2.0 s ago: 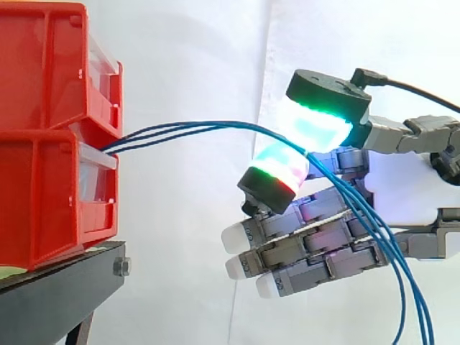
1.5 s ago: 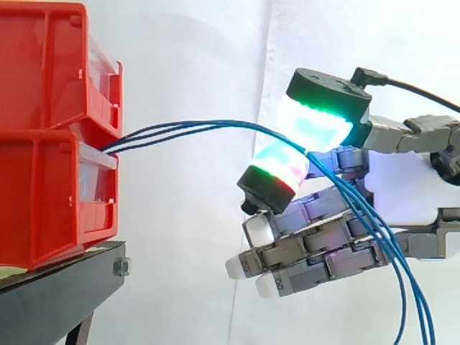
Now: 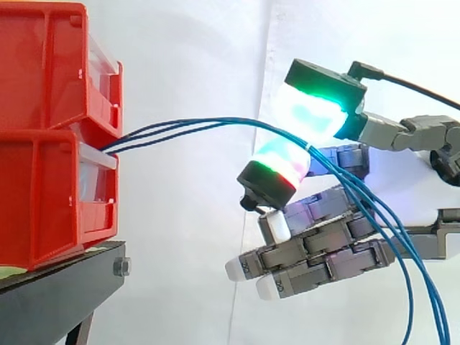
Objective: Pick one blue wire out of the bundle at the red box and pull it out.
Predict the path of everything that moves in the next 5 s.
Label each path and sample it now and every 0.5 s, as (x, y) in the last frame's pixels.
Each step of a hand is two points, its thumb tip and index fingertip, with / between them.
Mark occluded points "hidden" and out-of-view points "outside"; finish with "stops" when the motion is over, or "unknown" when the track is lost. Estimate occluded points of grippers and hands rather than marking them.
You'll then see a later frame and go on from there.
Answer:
five-fingered robot hand: (301, 130)/(288, 147) (314, 112)/(289, 144) (313, 127)/(293, 145) (311, 133)/(293, 146) (308, 132)/(292, 146) (306, 131)/(290, 145) (304, 130)/(290, 145) (307, 128)/(293, 143) (310, 131)/(294, 145) (312, 136)/(294, 148) (313, 138)/(295, 150)

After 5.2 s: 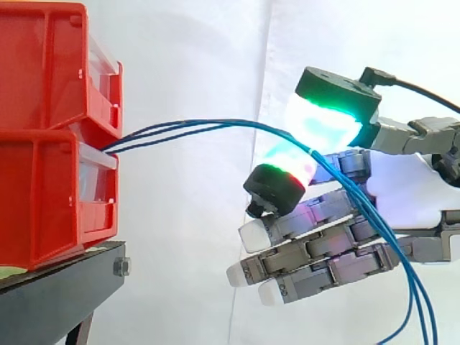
blue wire: (318, 157) (313, 158) (302, 162) (297, 164) (303, 161) (304, 158) (300, 161) (298, 163) (296, 165) (308, 163) (312, 164)
blue wire: (313, 154) (303, 152) (294, 156) (287, 155) (295, 155) (298, 154) (291, 154) (288, 155) (286, 157) (299, 156) (302, 157)
blue wire with yellow tape: (316, 157) (312, 158) (300, 161) (293, 160) (299, 159) (301, 156) (297, 158) (294, 160) (292, 161) (306, 162) (310, 164)
five-fingered robot hand: (313, 139)/(296, 150) (304, 139)/(289, 152) (308, 147)/(283, 156) (306, 150)/(278, 158) (309, 146)/(283, 155) (310, 144)/(286, 154) (306, 146)/(281, 156) (307, 149)/(278, 158) (308, 152)/(276, 160) (300, 141)/(279, 154) (305, 123)/(282, 154)

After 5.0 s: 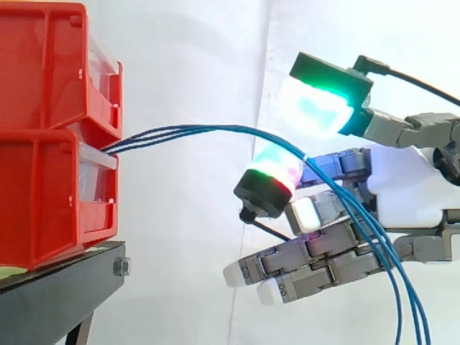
blue wire: (312, 164) (315, 161) (311, 157) (306, 154) (310, 152) (309, 152) (308, 151) (308, 151) (312, 150) (321, 149) (323, 153)
blue wire: (302, 157) (307, 155) (303, 152) (300, 152) (303, 147) (300, 147) (300, 146) (302, 146) (281, 166) (221, 212) (218, 213)
blue wire with yellow tape: (310, 164) (312, 160) (308, 156) (303, 154) (308, 152) (307, 153) (156, 224) (207, 223) (191, 228) (180, 231) (180, 231)
five-fingered robot hand: (305, 123)/(282, 154) (309, 132)/(287, 152) (311, 142)/(287, 151) (312, 142)/(287, 149) (311, 137)/(289, 145) (310, 138)/(287, 146) (310, 139)/(287, 146) (312, 139)/(288, 146) (313, 138)/(290, 145) (312, 134)/(295, 142) (308, 131)/(292, 143)

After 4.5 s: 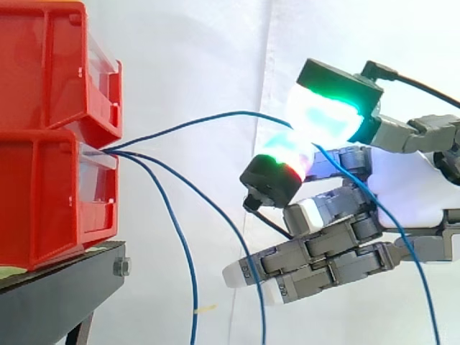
blue wire: (321, 149) (323, 153) (326, 156) (326, 156) (327, 157) (328, 157) (328, 157) (328, 160) (327, 160) stops
five-fingered robot hand: (312, 134)/(295, 142) (308, 131)/(292, 143) (303, 129)/(290, 144) (306, 126)/(290, 144) (308, 123)/(291, 145) (310, 121)/(291, 146) (304, 129)/(291, 145) (306, 134)/(293, 147) (308, 137)/(295, 149) (305, 139)/(294, 152) (311, 132)/(292, 150)

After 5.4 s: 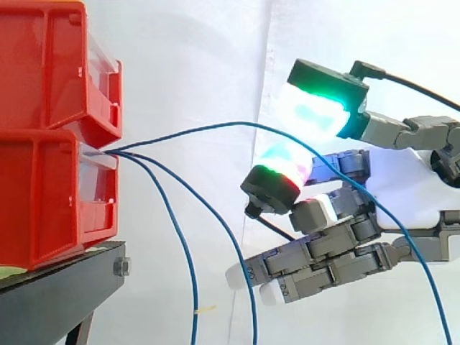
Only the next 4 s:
robot's hand: (320, 182) (323, 183) (325, 185) (322, 186) (291, 191) (288, 191) (288, 191) (289, 191) (286, 191)

